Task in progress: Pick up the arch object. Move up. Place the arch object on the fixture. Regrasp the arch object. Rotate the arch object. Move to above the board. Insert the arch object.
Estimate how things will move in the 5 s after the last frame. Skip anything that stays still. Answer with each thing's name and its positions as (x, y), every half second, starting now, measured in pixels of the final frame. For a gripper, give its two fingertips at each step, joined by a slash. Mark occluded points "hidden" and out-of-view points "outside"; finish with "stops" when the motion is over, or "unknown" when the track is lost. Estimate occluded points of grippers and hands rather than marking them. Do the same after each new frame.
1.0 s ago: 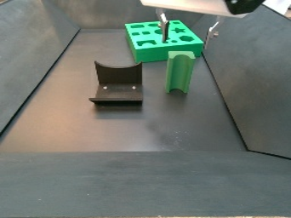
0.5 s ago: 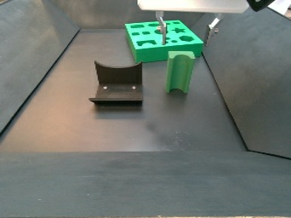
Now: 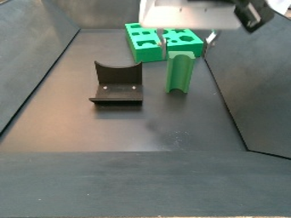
green arch block: (180, 72) (180, 72) (183, 64) (187, 42) (191, 21) (193, 10) (196, 0) hidden hidden hidden hidden
gripper: (166, 57)/(200, 58) (164, 72)/(196, 72) (174, 65)/(189, 64) (178, 43)/(194, 43) (181, 20)/(199, 19) outside outside outside outside outside outside

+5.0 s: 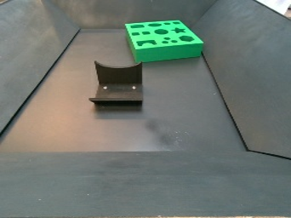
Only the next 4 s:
green arch block: hidden (149, 4) (147, 10) (145, 21) (147, 26) (146, 26) (148, 26) (150, 28) (150, 31)
gripper: outside outside (140, 8)/(153, 8) (137, 20)/(149, 20) (140, 27)/(152, 27) (141, 26)/(153, 26) (139, 25)/(150, 26) (145, 29)/(157, 29) (143, 33)/(154, 33)

